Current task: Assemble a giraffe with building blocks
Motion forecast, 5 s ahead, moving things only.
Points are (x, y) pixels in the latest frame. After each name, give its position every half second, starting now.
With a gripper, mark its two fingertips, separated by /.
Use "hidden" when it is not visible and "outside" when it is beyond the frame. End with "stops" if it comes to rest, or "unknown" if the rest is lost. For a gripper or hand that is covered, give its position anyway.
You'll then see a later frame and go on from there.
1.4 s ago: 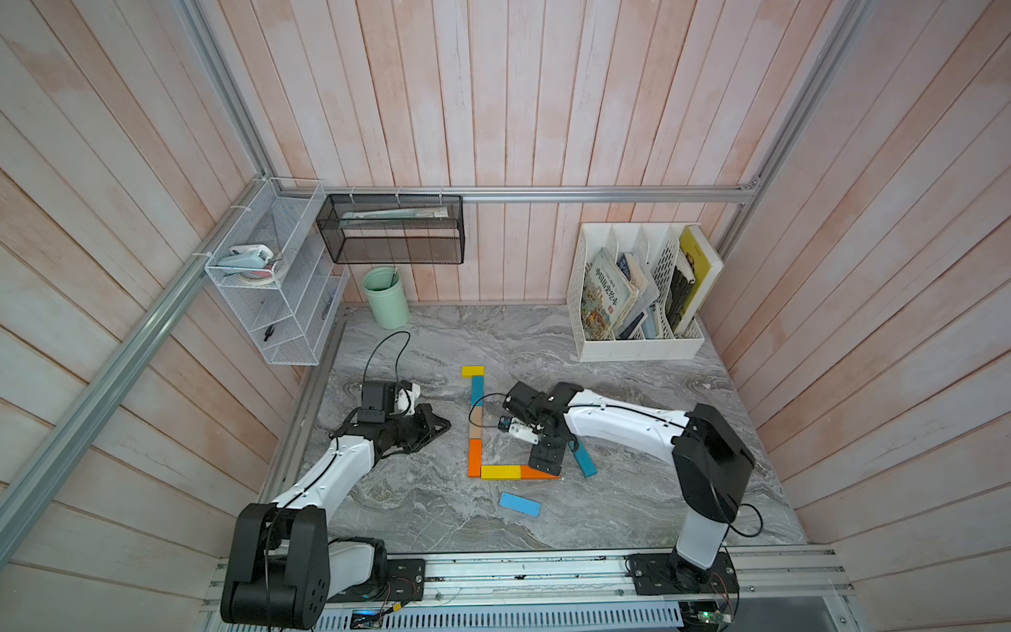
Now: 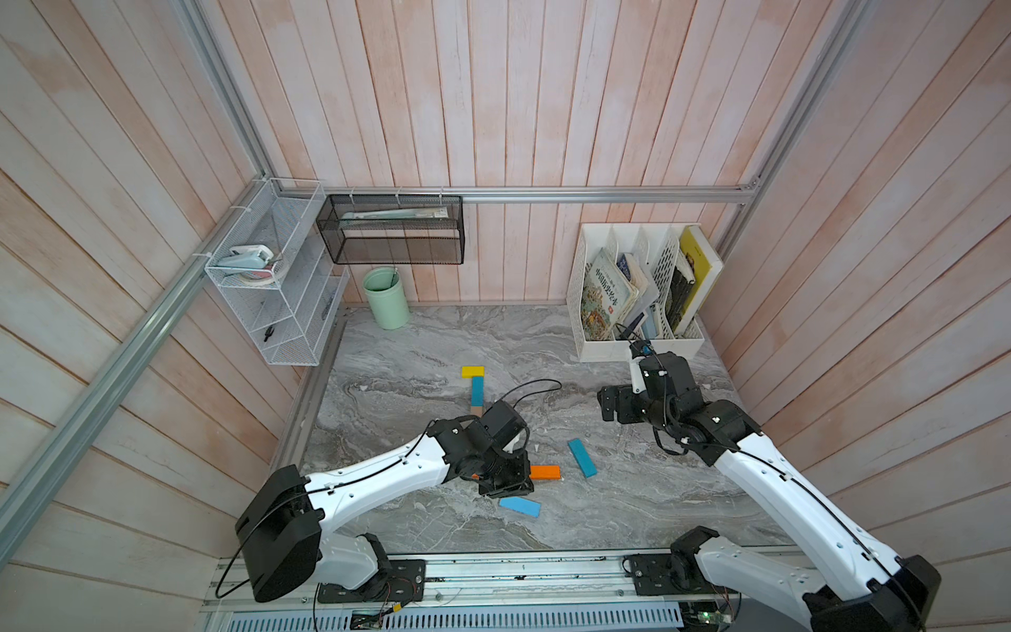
light blue block: (520, 504) (520, 504) (520, 504) (520, 504) (524, 498) stops
robot's left gripper: (528, 492)/(534, 490) (549, 518)/(555, 510) (529, 516)/(543, 491) (518, 521)/(532, 497) (521, 514)/(529, 500) (521, 515)/(526, 507) (518, 486)/(525, 473) (441, 441)/(444, 435) (430, 439)/(433, 434) stops
robot's right gripper: (599, 394)/(640, 391) (601, 400)/(640, 397) (600, 402)/(638, 397) (599, 402)/(636, 396) (598, 404)/(635, 398) (598, 406)/(634, 399) (584, 423)/(615, 417) (563, 466)/(563, 466) (559, 474)/(559, 474) (551, 476)/(551, 476) (540, 487)/(540, 487)

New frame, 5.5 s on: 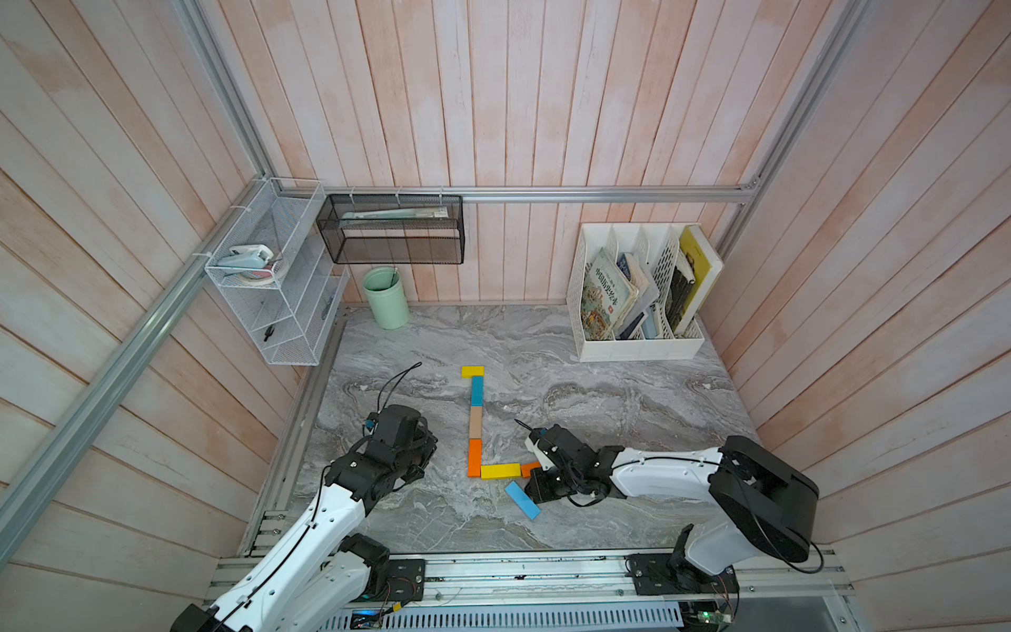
light blue block: (523, 501) (517, 509) (515, 510) (511, 511) (507, 511) (496, 507) (496, 507) (493, 507) stops
robot's right gripper: (526, 491)/(526, 491) (523, 499)/(523, 499) (526, 513)/(527, 513) (519, 518)/(519, 518) (516, 515)/(516, 515) (505, 514)/(505, 513) (516, 503)/(516, 503) (504, 502)/(505, 502) (498, 507)/(498, 507) stops

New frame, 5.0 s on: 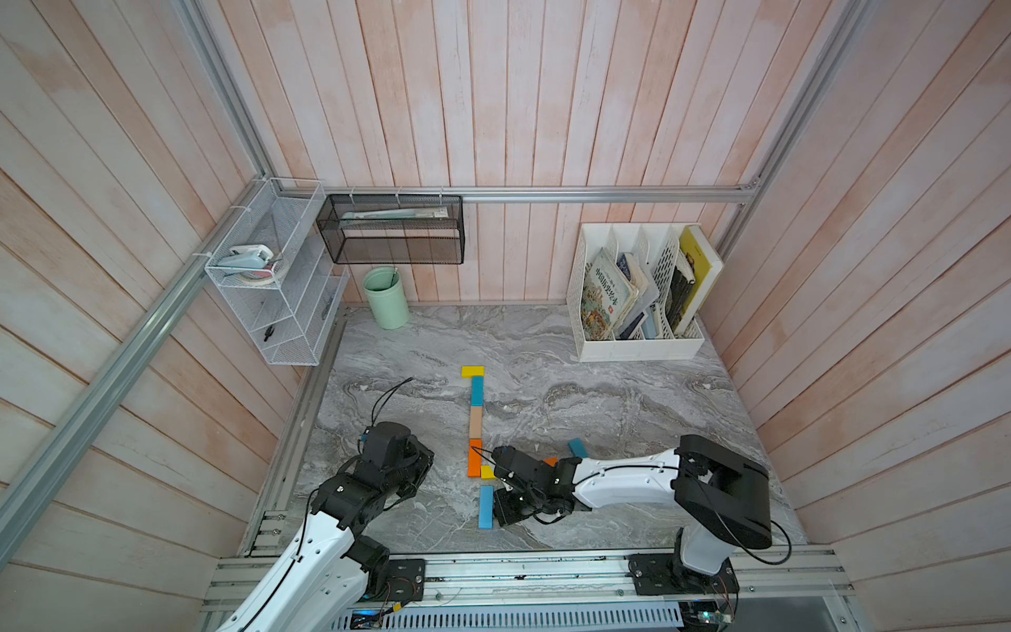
robot's left gripper: (430, 457)/(432, 453) (429, 458)/(432, 454) (429, 458)/(432, 454) (429, 458)/(431, 454) (439, 498)/(440, 497) (452, 502)/(453, 501) (454, 503)/(454, 502) (458, 496)/(458, 496) stops
robot's right gripper: (495, 513)/(495, 513) (495, 509)/(496, 509) (497, 506)/(497, 506) (488, 507)/(488, 507) (484, 506)/(484, 506) (479, 502)/(479, 502) (480, 506)/(480, 506) (479, 512)/(479, 512) stops

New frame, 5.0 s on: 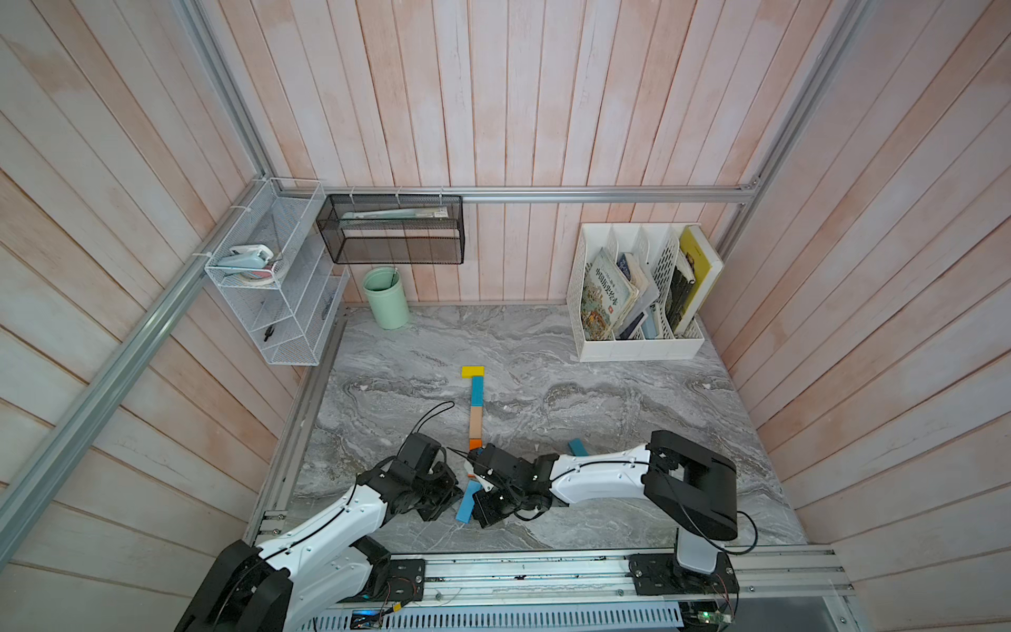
teal block: (583, 458) (583, 458) (583, 458) (583, 458) (583, 458) (583, 458) (583, 458) (578, 458) (569, 498) stops
robot's left gripper: (461, 494)/(462, 493) (443, 485)/(444, 484) (445, 465)/(445, 465) (450, 459)/(450, 459) stops
robot's right gripper: (474, 516)/(474, 516) (512, 507)/(512, 507) (562, 434)/(600, 432) (579, 406)/(619, 404) (584, 443)/(597, 442) (581, 470)/(600, 466) (576, 463)/(593, 458) (572, 463)/(581, 459) (562, 502)/(572, 497) stops

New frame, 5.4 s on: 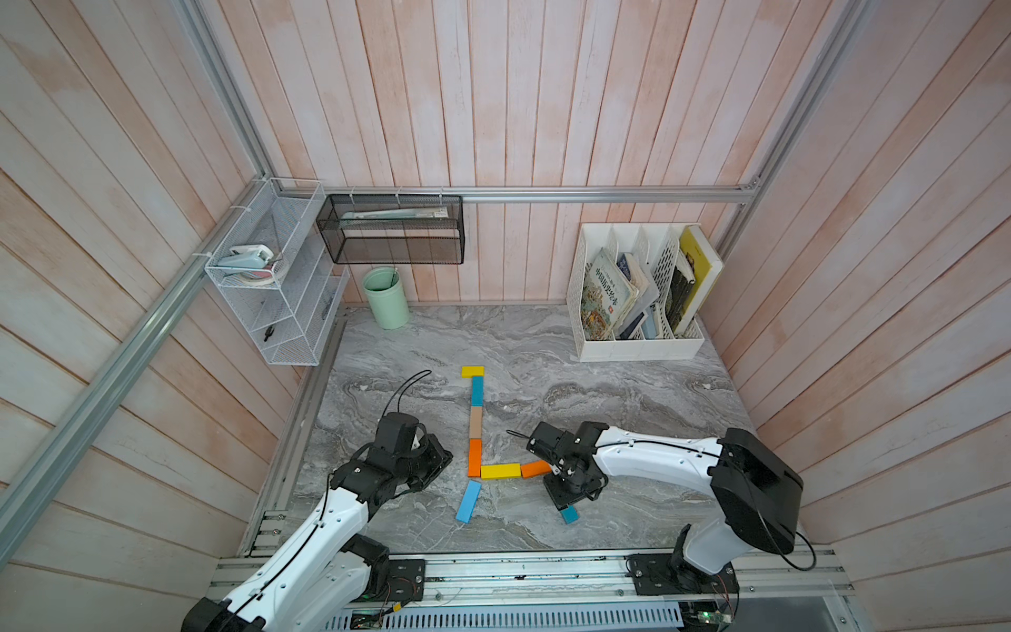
robot's left gripper: (451, 456)/(451, 456) (451, 458)/(452, 458) (451, 458)/(452, 457) (451, 458)/(452, 457) (451, 458)/(452, 457) (451, 475)/(451, 475) stops
robot's right gripper: (556, 502)/(574, 493) (571, 439)/(572, 439) (566, 457)/(566, 456) (558, 464)/(558, 464) (559, 467)/(559, 467) (563, 459)/(564, 459) (565, 463)/(566, 463) (565, 463)/(565, 463) (565, 463)/(565, 463) (566, 462)/(566, 462) (539, 469)/(540, 469)

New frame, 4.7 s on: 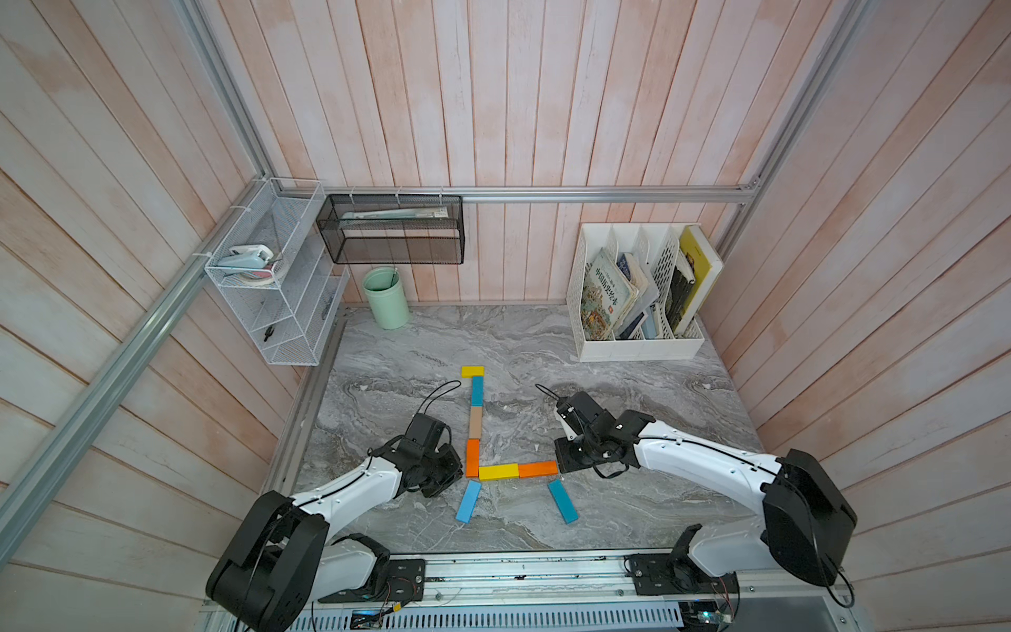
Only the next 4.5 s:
robot's left gripper: (461, 474)/(462, 473) (454, 478)/(455, 478) (454, 515)/(465, 508) (450, 512)/(464, 506) (449, 506)/(464, 502) stops
robot's right gripper: (560, 459)/(560, 459) (546, 476)/(555, 473) (559, 513)/(579, 505) (559, 515)/(579, 507) (557, 515)/(574, 506) (557, 512)/(572, 505) (556, 507)/(570, 500) (555, 502)/(569, 495) (553, 498)/(566, 492) (552, 494)/(564, 489)

